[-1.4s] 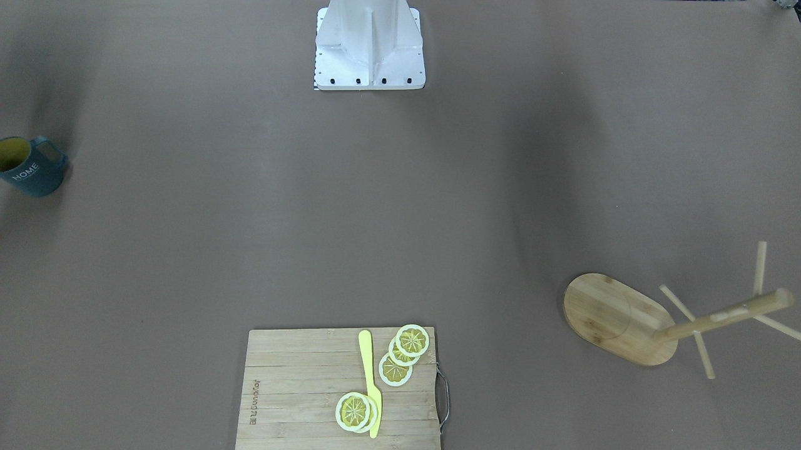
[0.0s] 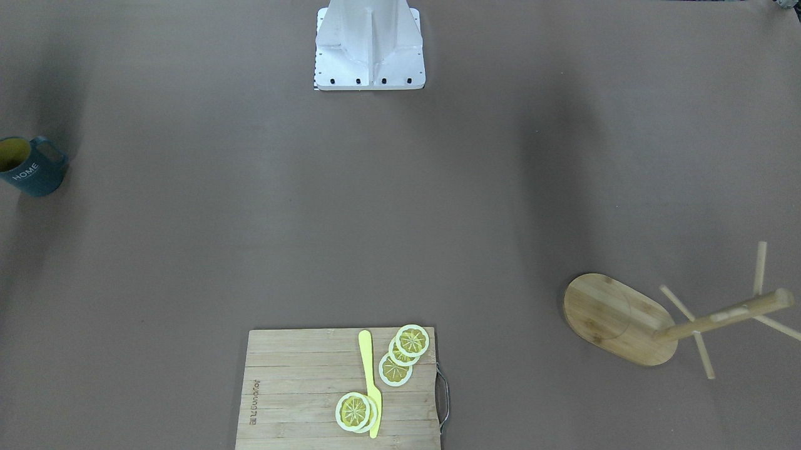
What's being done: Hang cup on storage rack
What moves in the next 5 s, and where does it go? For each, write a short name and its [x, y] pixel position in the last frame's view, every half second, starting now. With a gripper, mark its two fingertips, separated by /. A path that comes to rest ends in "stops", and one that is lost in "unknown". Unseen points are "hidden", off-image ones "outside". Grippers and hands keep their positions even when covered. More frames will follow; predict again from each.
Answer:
blue mug with yellow interior: [31, 166] [31, 166] [31, 166] [31, 166] [31, 166] [30, 172] [29, 180] [37, 195] [71, 230] [179, 247] [255, 238]
robot's right gripper: outside outside outside outside [8, 161]/outside outside outside outside [27, 222]/[25, 222] [145, 243]/[143, 242] [253, 219]/[251, 218]

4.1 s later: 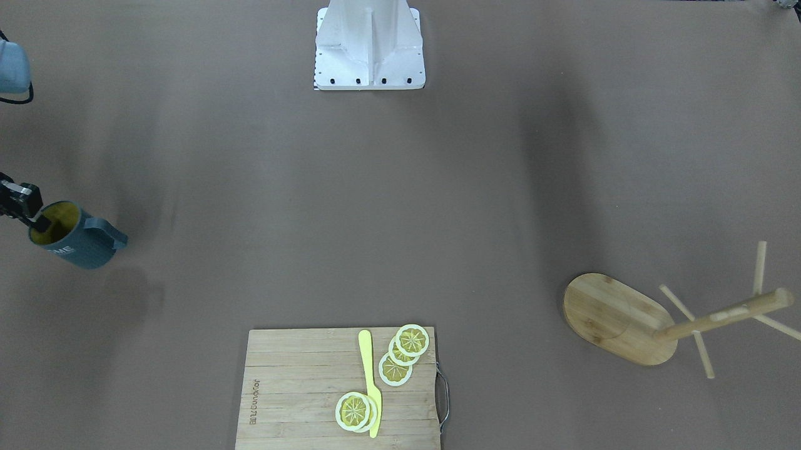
blue mug with yellow interior: [76, 235] [196, 249] [264, 235] [325, 217] [382, 200] [384, 196] stops
robot's left gripper: outside outside outside outside outside outside outside outside outside outside/[780, 131] [759, 173]/[712, 146]
robot's right gripper: [39, 226]/[37, 226] [163, 241]/[161, 241] [265, 214]/[264, 213] [332, 188]/[331, 186] [366, 179]/[365, 177] [375, 174]/[372, 171] [383, 178]/[361, 160] [352, 185]/[314, 163] [259, 217]/[212, 199] [148, 233]/[92, 223] [18, 224]/outside

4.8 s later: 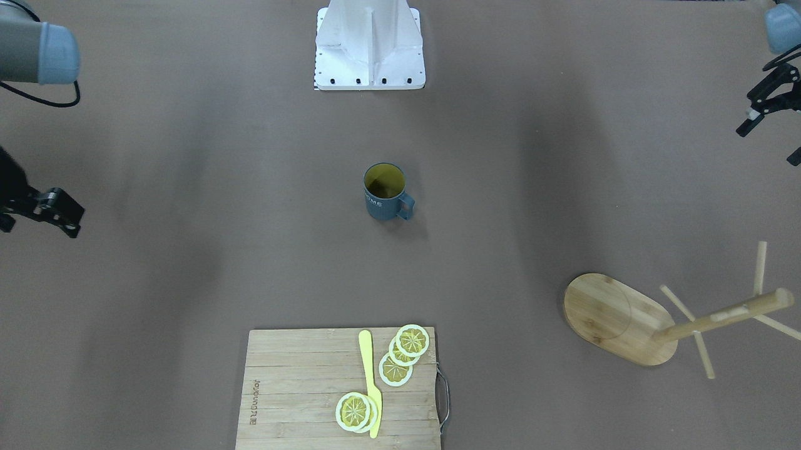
robot's left gripper: [789, 164]/[741, 137] [726, 184]/[680, 156] [628, 210]/[585, 181] [510, 222]/[474, 193] [466, 232]/[432, 203] [452, 235]/[420, 206] [443, 229]/[413, 200] [436, 225]/[409, 199] [426, 223]/[402, 199] [420, 223]/[398, 201] [423, 228]/[401, 206]
robot's right gripper: [73, 232]/[12, 227] outside outside outside outside stops

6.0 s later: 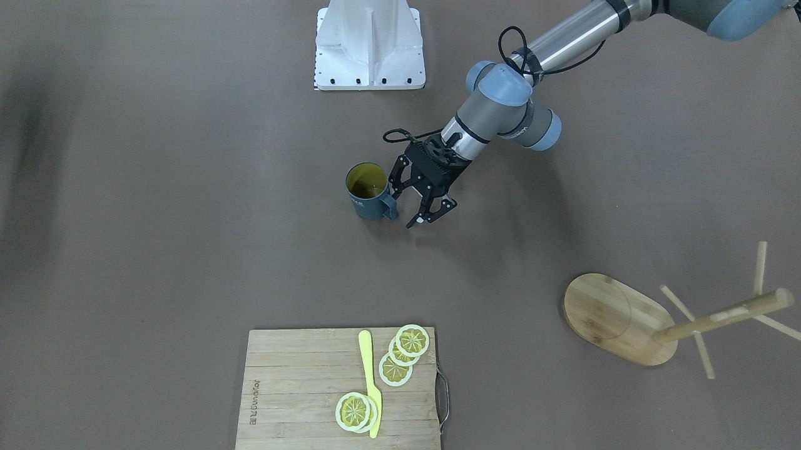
blue mug with yellow interior: [369, 191] [365, 186] [364, 182] [366, 180] [368, 177] [377, 184] [392, 199] [408, 213] [476, 249] [546, 275] [616, 300]
robot's left gripper: [407, 226]/[388, 206] [398, 219]/[383, 200] [392, 213]/[379, 196] [387, 206]/[386, 204] [387, 204]/[386, 202] [389, 206]/[388, 205] [394, 207]/[393, 206] [410, 218]/[410, 218] [448, 241]/[449, 241] [505, 266]/[507, 267] [565, 284]/[568, 285]

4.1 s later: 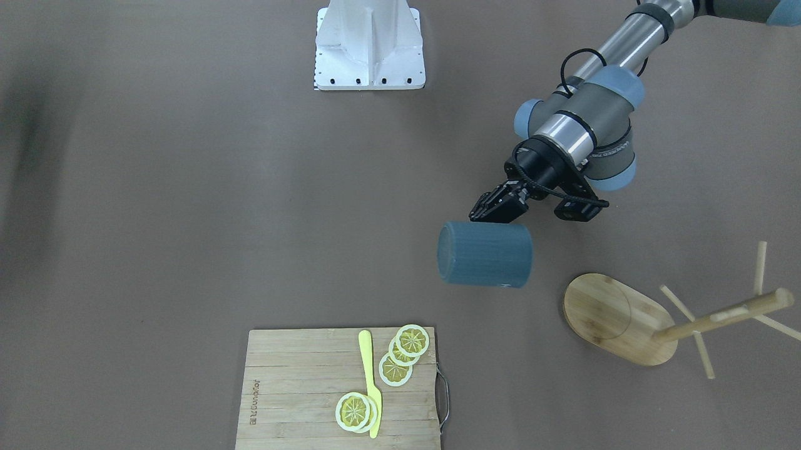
blue mug with yellow interior: [486, 254] [556, 279] [626, 304] [679, 319] [699, 323] [702, 322] [705, 321] [705, 316] [702, 308] stops
robot's left gripper: [457, 245]/[458, 245] [512, 268]/[514, 269] [574, 287]/[576, 288] [626, 303]/[628, 304] [652, 309]/[655, 310] [658, 308]/[661, 309] [656, 305]/[659, 306] [643, 301]/[646, 302] [646, 291]/[649, 292] [650, 288]/[653, 289] [638, 282]/[666, 290]

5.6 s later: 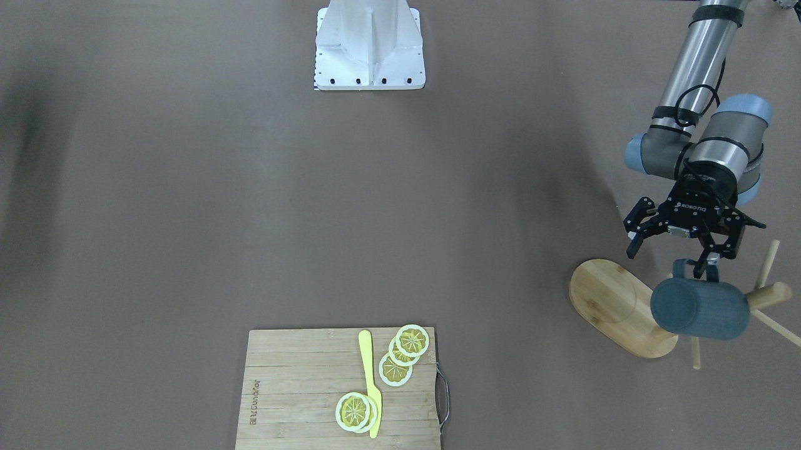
robot's left gripper: [631, 258]/[693, 275] [635, 232]/[700, 247] [641, 200]/[709, 208] [615, 164]/[672, 153] [606, 150]/[641, 117] [624, 152]/[622, 104] [678, 169]/[650, 123] [740, 195]/[690, 160] outside/[764, 191] outside outside

